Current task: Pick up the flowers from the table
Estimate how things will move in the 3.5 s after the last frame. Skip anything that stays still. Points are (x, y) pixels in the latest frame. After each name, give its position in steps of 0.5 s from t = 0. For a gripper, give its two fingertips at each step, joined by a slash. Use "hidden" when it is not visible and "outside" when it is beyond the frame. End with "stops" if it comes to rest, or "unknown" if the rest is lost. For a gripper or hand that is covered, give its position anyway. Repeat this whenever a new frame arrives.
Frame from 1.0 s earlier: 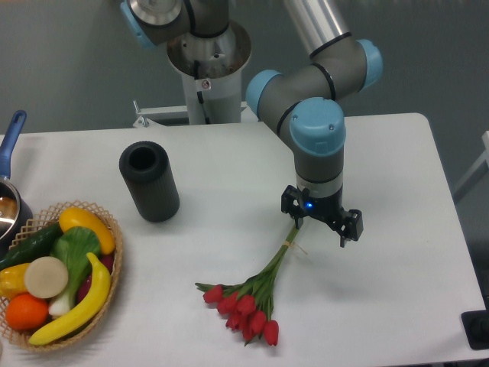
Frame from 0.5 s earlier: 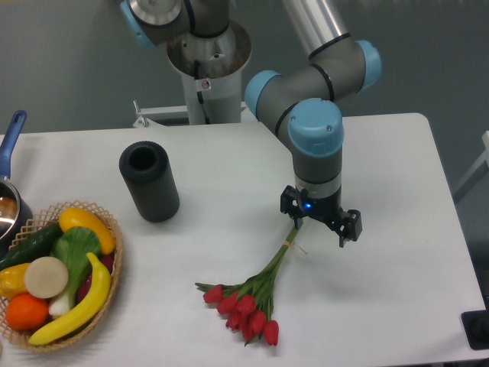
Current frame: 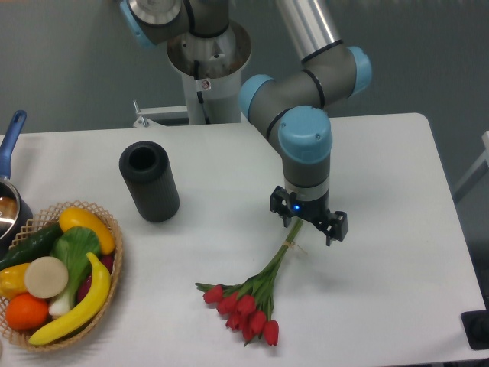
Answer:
bunch of red tulips: (260, 284) (260, 284) (260, 284) (260, 283) (264, 282) (267, 281) (286, 271) (303, 263)
gripper: (329, 240)/(290, 223) (313, 253)/(276, 235) (304, 268)/(268, 249) (299, 279)/(263, 260) (289, 278)/(273, 270) (285, 269)/(276, 264) (303, 260)/(293, 256) (322, 244)/(311, 240)

